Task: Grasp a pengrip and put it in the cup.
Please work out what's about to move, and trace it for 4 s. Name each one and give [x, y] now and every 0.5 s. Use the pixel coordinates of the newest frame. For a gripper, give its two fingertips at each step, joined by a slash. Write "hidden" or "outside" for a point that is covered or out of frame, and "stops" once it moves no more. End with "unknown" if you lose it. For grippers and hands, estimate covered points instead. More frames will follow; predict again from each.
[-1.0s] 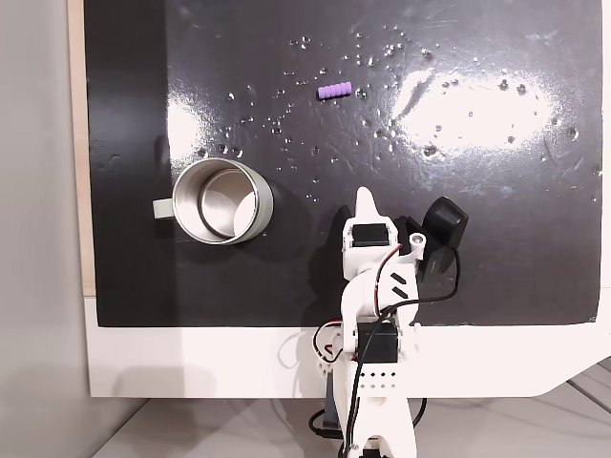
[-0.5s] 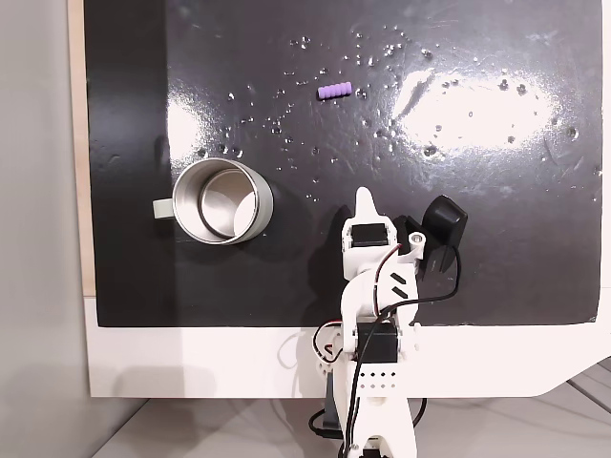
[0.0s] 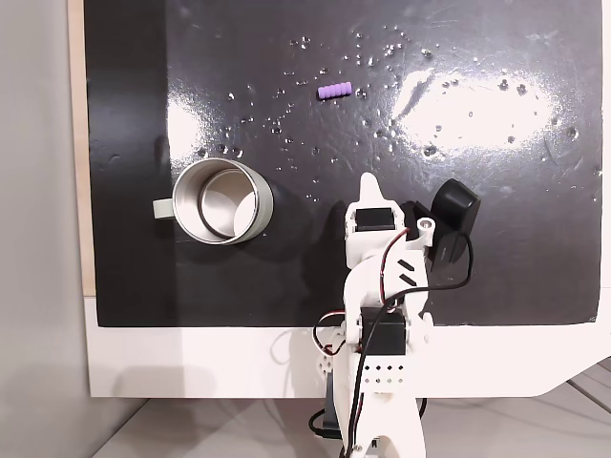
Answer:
purple pen grip: [334, 91] [334, 91] [334, 91] hidden hidden hidden [326, 73] hidden hidden
gripper: [370, 183]/[370, 183] [362, 121]/[362, 120] [358, 105]/[359, 84] [336, 101]/[337, 80] [339, 99]/[340, 79] [342, 98]/[342, 97] [329, 82]/[329, 81] [272, 154]/[272, 153] [230, 208]/[230, 208]

